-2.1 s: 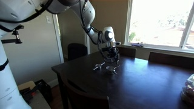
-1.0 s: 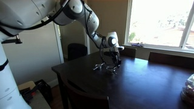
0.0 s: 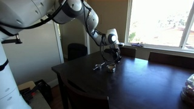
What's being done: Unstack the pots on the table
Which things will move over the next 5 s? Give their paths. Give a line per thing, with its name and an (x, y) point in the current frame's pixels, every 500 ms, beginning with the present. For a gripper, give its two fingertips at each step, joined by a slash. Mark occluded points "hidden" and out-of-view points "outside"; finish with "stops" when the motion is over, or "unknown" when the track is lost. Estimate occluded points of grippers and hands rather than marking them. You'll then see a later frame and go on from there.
gripper: (119, 64)/(119, 64) (119, 60)/(119, 59) (119, 59)/(117, 59) (119, 60)/(114, 59) (117, 61)/(113, 60) (115, 62)/(115, 62) (115, 62)/(114, 61) (118, 61)/(114, 61) (120, 62)/(114, 62) (122, 62)/(115, 62) (121, 64)/(115, 64)

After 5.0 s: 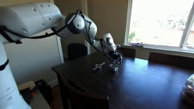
medium steel pot: (114, 67) (114, 66) (115, 65) (115, 65) (115, 63) (115, 60) (114, 60) (112, 62) (111, 64) (110, 68) (105, 71)
gripper: (121, 64)/(115, 64) (120, 65)/(117, 65) (119, 64)/(119, 64) (119, 63)/(119, 63) (119, 59)/(118, 59) (117, 55)/(117, 55) (115, 52)/(115, 52) (111, 53)/(111, 54) (111, 58)/(111, 59) (110, 63)/(109, 64) (104, 67)/(103, 68)

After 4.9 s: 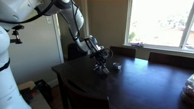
gripper: (105, 67)/(105, 67) (101, 66)/(97, 68) (103, 58)/(95, 61) (104, 57)/(96, 58) (104, 60)/(98, 60) (105, 61)/(100, 62) (105, 65)/(100, 65) (103, 67)/(102, 67) (103, 65)/(102, 65) (103, 63)/(102, 63) (104, 63)/(100, 64)

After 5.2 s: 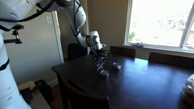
smallest steel pot: (100, 66) (100, 66) (100, 66) (100, 66) (100, 66) (100, 66) (100, 66) (100, 66) (100, 65) (100, 63) (102, 60)
gripper: (104, 64)/(99, 64) (102, 66)/(100, 66) (102, 66)/(101, 66) (104, 65)/(100, 66) (106, 64)/(99, 65) (105, 61)/(99, 61) (105, 63)/(99, 62) (104, 65)/(101, 65) (104, 65)/(102, 65) (104, 63)/(102, 62) (104, 57)/(102, 57)

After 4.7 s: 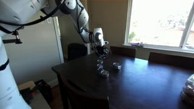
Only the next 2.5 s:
smallest steel pot: (100, 61) (103, 58) (106, 62) (106, 67) stops
gripper: (104, 60)/(102, 60) (106, 56)/(103, 56) (110, 60)/(108, 60) (109, 66)/(107, 66) (112, 65)/(108, 65) (112, 56)/(104, 57)

